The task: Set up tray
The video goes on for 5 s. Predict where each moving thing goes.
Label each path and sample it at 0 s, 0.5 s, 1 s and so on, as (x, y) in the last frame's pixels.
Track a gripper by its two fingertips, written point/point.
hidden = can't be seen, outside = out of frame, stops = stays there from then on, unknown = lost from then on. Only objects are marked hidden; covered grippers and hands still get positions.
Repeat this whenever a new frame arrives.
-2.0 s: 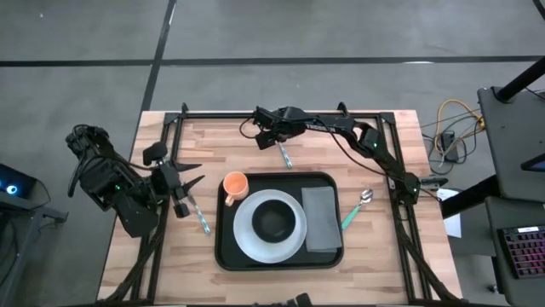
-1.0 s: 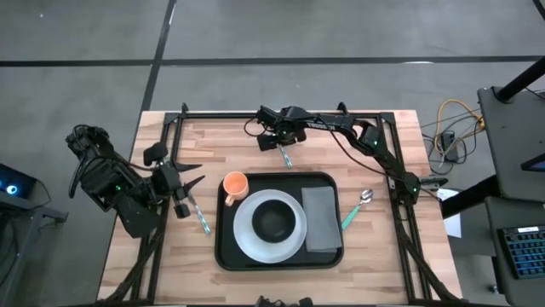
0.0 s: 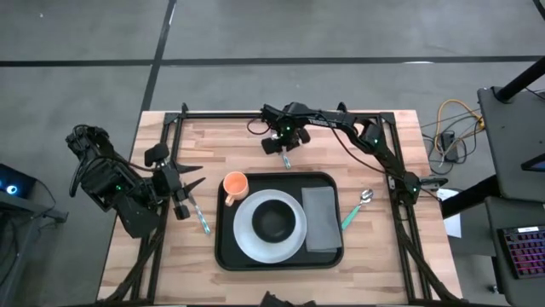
fork with light blue handle: (282, 150) (282, 150) (282, 150) (282, 150) (282, 150) (282, 150) (283, 149) (290, 152) (299, 156) (308, 205) (308, 215)
robot's right gripper: (279, 153)/(285, 151) (282, 158)/(289, 156) (264, 137)/(271, 135) (276, 144)/(280, 142) (275, 146)/(281, 143) (280, 153)/(286, 150) (283, 155)/(287, 153) (289, 155)/(289, 155) (299, 159)/(299, 159) (315, 214)/(316, 214) (310, 225)/(311, 225)

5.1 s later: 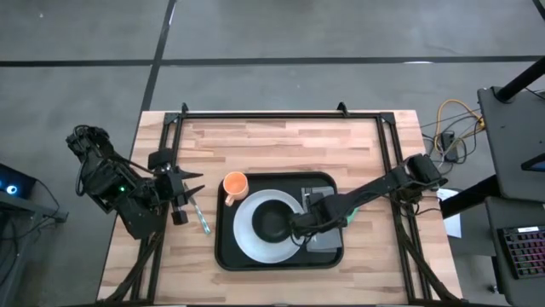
robot's left gripper: (204, 176)/(206, 184) (204, 176)/(206, 184) (204, 176)/(206, 185) (204, 178)/(206, 186) (207, 174)/(211, 180) (204, 174)/(209, 176) (203, 195)/(209, 196) (202, 215)/(208, 217) (202, 220)/(210, 220) (202, 227)/(212, 227) (199, 225)/(208, 224)
robot's right gripper: (312, 224)/(312, 224) (313, 229)/(313, 229) (307, 231)/(313, 230) (292, 217)/(299, 215) (306, 166)/(315, 159) (312, 162)/(321, 153) (314, 160)/(322, 148) (316, 148)/(323, 137) stops

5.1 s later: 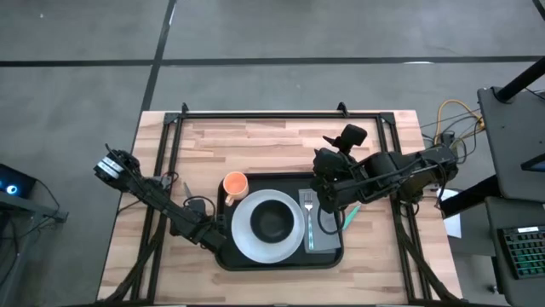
knife with light blue handle: (197, 208) (202, 206) (201, 194) (217, 183) (234, 171) (250, 159) (255, 166) (256, 170) (256, 172) (254, 174) (265, 176)
robot's left gripper: (201, 225)/(209, 225) (203, 225)/(204, 225) (201, 219)/(202, 219) (223, 194)/(224, 194) (235, 177)/(236, 178) (245, 170)/(246, 171) (250, 175)/(251, 176) (251, 180)/(252, 181) (251, 179)/(252, 180) stops
robot's right gripper: (316, 149)/(323, 137) (316, 150)/(322, 138) (322, 151)/(329, 139) (324, 149)/(333, 139) (291, 167)/(296, 157) (268, 180)/(273, 168) (257, 181)/(261, 170) (257, 173)/(261, 163) (255, 171)/(258, 163) (255, 169)/(255, 168) (260, 169)/(261, 169)

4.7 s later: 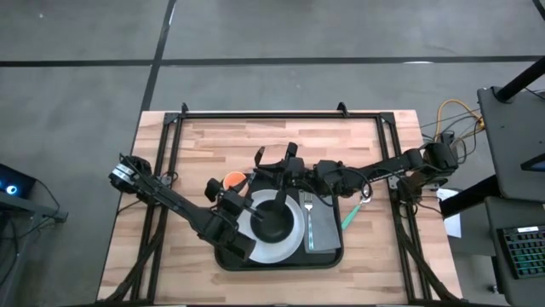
knife with light blue handle: (253, 175) (273, 177) (323, 194) (323, 208) (321, 220) (320, 224) stops
robot's left gripper: (252, 175)/(253, 175) (245, 176)/(254, 182) (233, 166)/(243, 174) stops
robot's right gripper: (255, 169)/(255, 168) (274, 167)/(274, 167) (320, 196)/(320, 196) (323, 210)/(323, 210) (318, 222)/(318, 222) (320, 222)/(320, 222) (317, 219)/(317, 219) (315, 222)/(316, 222) (314, 220)/(316, 220) (311, 223)/(313, 222) (345, 203)/(350, 201)

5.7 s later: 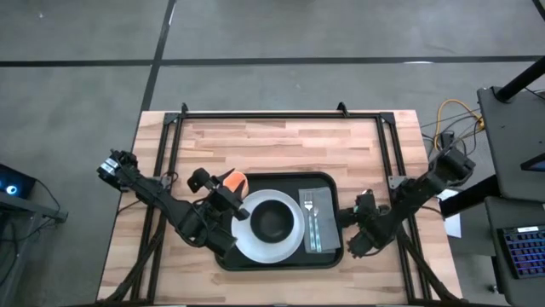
spoon with green handle: (357, 209) (357, 209) (357, 209) (358, 211) (359, 212) (343, 215) (329, 217) (324, 218) stops
robot's left gripper: (234, 170)/(244, 178) (233, 177)/(242, 187) (233, 179)/(242, 188) (234, 179)/(243, 189) (234, 179)/(243, 189) (234, 179)/(243, 188) (234, 179)/(243, 189) (233, 181)/(242, 191) (233, 181)/(242, 191) (233, 180)/(242, 190) (231, 148)/(240, 156)
robot's right gripper: (348, 209)/(357, 208) (351, 207)/(359, 207) (353, 215)/(361, 214) (358, 214)/(363, 214) (362, 214)/(364, 213) (346, 217)/(348, 217) (330, 215)/(331, 215) (325, 219)/(326, 218) (322, 219)/(327, 219) (313, 213)/(322, 210) (335, 186)/(343, 179)

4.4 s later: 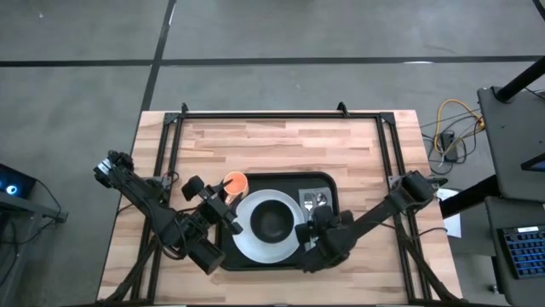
robot's left gripper: (233, 180)/(242, 190) (231, 153)/(241, 162) (220, 145)/(230, 154) (212, 164)/(220, 173) (225, 197)/(226, 209) (210, 196)/(208, 208) (210, 194)/(209, 206) (211, 194)/(208, 206) (211, 194)/(208, 206) (211, 194)/(209, 206) (211, 190)/(210, 202)
robot's right gripper: (314, 218)/(322, 215) (329, 190)/(338, 184) (348, 191)/(353, 184) (350, 206)/(352, 199) (350, 206)/(352, 201) (350, 205)/(352, 201) (352, 203)/(354, 199) (355, 240)/(354, 236) (358, 249)/(354, 244) (361, 239)/(358, 235) (365, 235)/(361, 230)

